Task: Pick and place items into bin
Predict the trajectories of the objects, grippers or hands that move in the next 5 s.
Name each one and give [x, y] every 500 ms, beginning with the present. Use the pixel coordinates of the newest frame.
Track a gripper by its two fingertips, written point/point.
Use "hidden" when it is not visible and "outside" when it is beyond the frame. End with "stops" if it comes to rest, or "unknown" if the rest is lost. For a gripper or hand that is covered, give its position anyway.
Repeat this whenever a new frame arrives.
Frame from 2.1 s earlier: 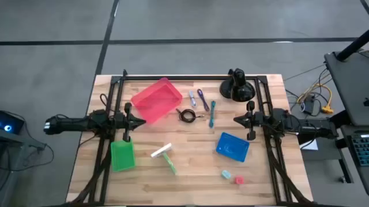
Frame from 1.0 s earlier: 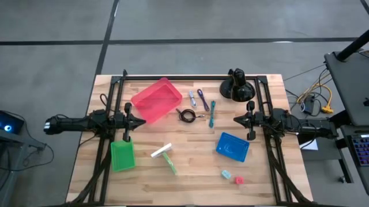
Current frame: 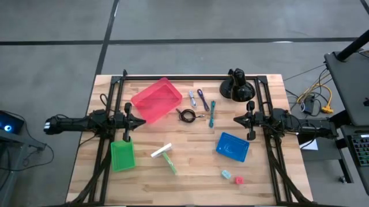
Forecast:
robot's left gripper: [147, 123]/[147, 123] [147, 123]/[147, 123] [147, 123]/[147, 123] [147, 123]/[147, 123] [147, 123]/[147, 123] [147, 123]/[147, 123] [147, 123]/[147, 123] [147, 122]/[147, 122] [145, 120]/[145, 120] [147, 120]/[147, 120] [148, 116]/[148, 122]
robot's right gripper: [233, 119]/[233, 119] [233, 119]/[233, 119] [233, 119]/[233, 119] [233, 119]/[233, 119] [233, 119]/[233, 119] [233, 119]/[233, 119] [233, 119]/[233, 119] [235, 116]/[235, 116] [236, 116]/[236, 116] [235, 129]/[234, 127] [234, 131]/[232, 124]

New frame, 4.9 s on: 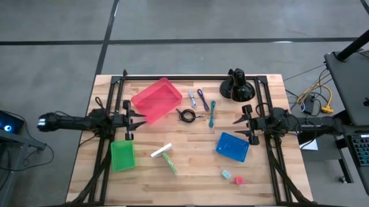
robot's right gripper: [234, 131]/[232, 124] [237, 137]/[234, 130] [249, 137]/[246, 128] [221, 125]/[220, 117] [214, 127]/[213, 120] [214, 129]/[214, 122] [215, 143]/[215, 137] [222, 164]/[224, 158] [227, 176]/[230, 170] [225, 178]/[229, 173] [225, 175]/[229, 170]

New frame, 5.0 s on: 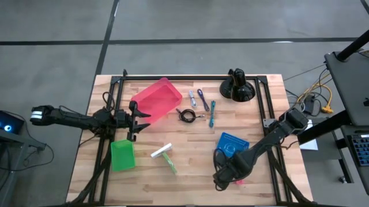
robot's right gripper: [225, 175]/[229, 170] [225, 174]/[229, 169] [222, 178]/[226, 172] [223, 177]/[227, 169] [223, 176]/[228, 168] [224, 175]/[228, 168] [225, 177]/[229, 171] [225, 176]/[228, 171] [226, 176]/[228, 172] [226, 175]/[228, 172] [219, 173]/[221, 170]

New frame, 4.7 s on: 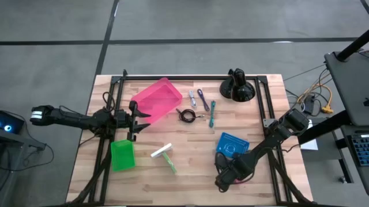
light blue block: hidden hidden [206, 152] [200, 143] [191, 141] [180, 142] [181, 136] [182, 130] [183, 127] stops
robot's left gripper: [151, 116]/[151, 124] [151, 116]/[151, 124] [151, 116]/[151, 124] [151, 116]/[151, 124] [151, 116]/[151, 124] [151, 116]/[151, 124] [151, 116]/[151, 124] [156, 117]/[156, 124] [171, 116]/[171, 124] [175, 118]/[175, 125] [181, 119]/[181, 126]
robot's right gripper: [224, 175]/[226, 172] [216, 169]/[218, 166] [207, 155]/[209, 151] [200, 145]/[202, 141] [191, 143]/[193, 139] [181, 144]/[182, 139] [182, 140]/[183, 135] [182, 131]/[182, 126] [184, 129]/[184, 125] stops

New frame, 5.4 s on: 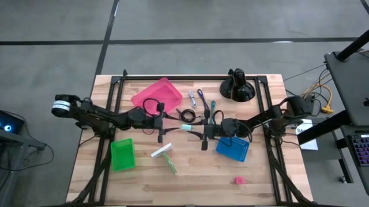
robot's left gripper: [180, 120]/[179, 127] [180, 124]/[179, 132] [181, 124]/[180, 131] [186, 124]/[185, 131] [188, 124]/[188, 132] [188, 125]/[187, 132] [188, 125]/[187, 132] [188, 126]/[188, 130] [188, 126]/[188, 130] stops

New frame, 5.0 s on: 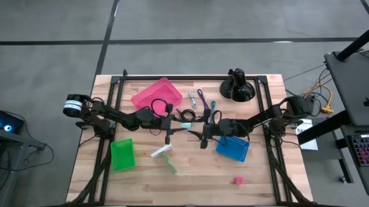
light blue block: [186, 125] [185, 124] [179, 122] [172, 121] [163, 122] [157, 124] hidden [135, 141] [126, 145] [122, 148] [121, 149]
robot's left gripper: [187, 123]/[187, 127] [186, 123]/[186, 127] [180, 120]/[180, 124] [172, 118]/[172, 122] [165, 121]/[166, 124] [148, 123]/[151, 125] [143, 129]/[146, 131] [135, 138]/[138, 140] [126, 143]/[129, 145] [122, 145]/[126, 147] [120, 145]/[123, 147]
robot's right gripper: [188, 130]/[188, 122] [194, 126]/[195, 118] [199, 125]/[201, 117] [198, 129]/[199, 121] [199, 139]/[199, 130] stops

